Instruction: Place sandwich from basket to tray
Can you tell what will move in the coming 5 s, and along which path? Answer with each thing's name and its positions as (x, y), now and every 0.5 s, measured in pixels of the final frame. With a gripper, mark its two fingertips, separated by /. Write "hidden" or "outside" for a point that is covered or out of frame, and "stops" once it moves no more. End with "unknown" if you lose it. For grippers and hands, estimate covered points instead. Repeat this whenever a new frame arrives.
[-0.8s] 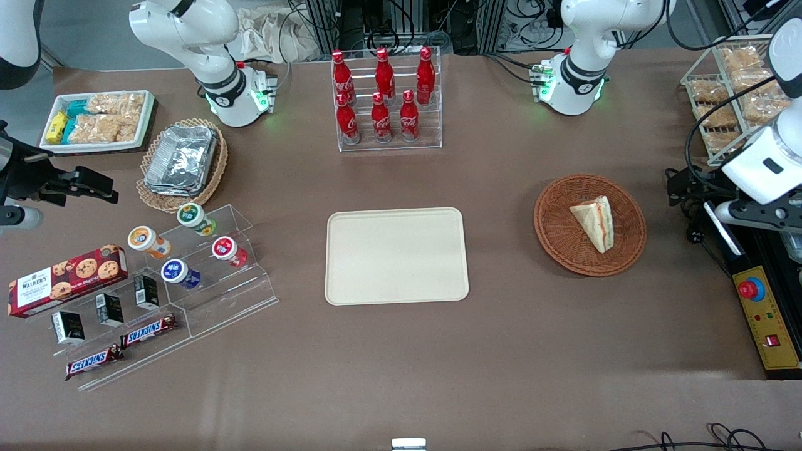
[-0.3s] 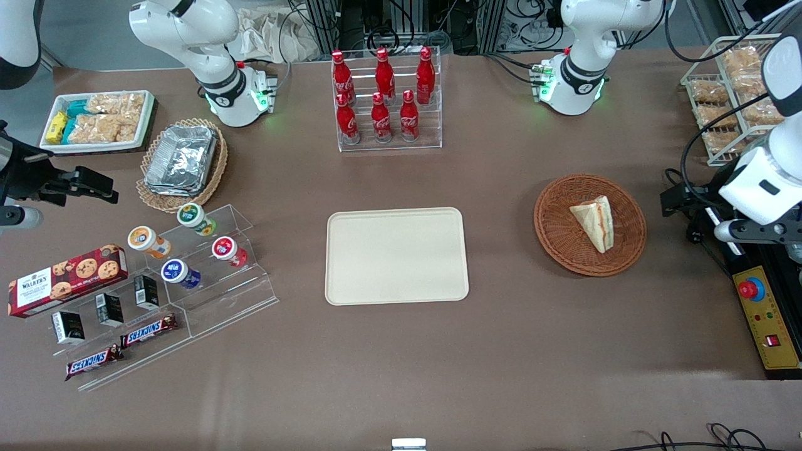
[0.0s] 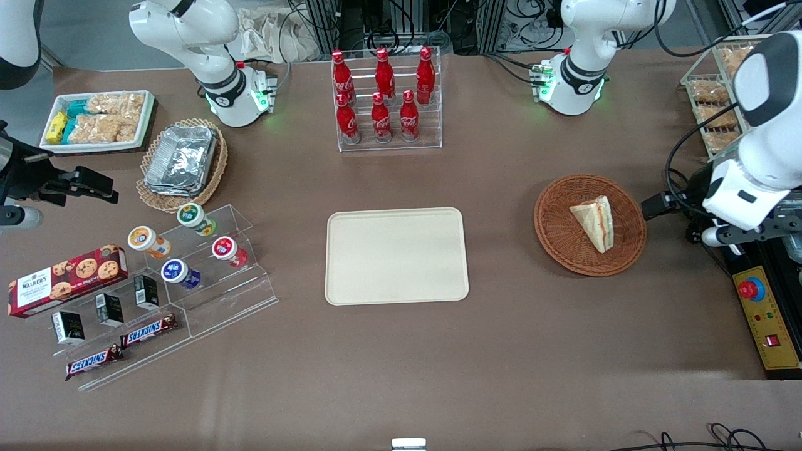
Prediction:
wrapped triangular sandwich: (595, 222) (595, 222) (595, 222) (595, 222) (595, 222) (621, 212) (623, 189) (548, 204) (479, 246) (457, 253) (451, 254)
gripper: (644, 218)/(688, 210) (606, 224)/(637, 206) (590, 220)/(617, 203) (592, 224)/(616, 206) (588, 227)/(604, 216) (603, 222)/(613, 216) (652, 176)/(665, 174) (525, 188)/(537, 187) (472, 242)/(482, 242) (452, 248)/(461, 247) (444, 250)/(453, 250)

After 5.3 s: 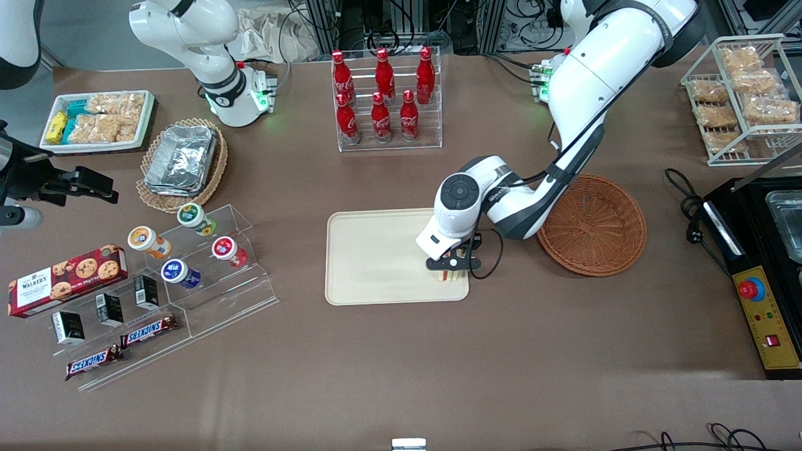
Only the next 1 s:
gripper: (438, 251)/(459, 251) (440, 263)/(476, 258) (541, 242)/(581, 223)

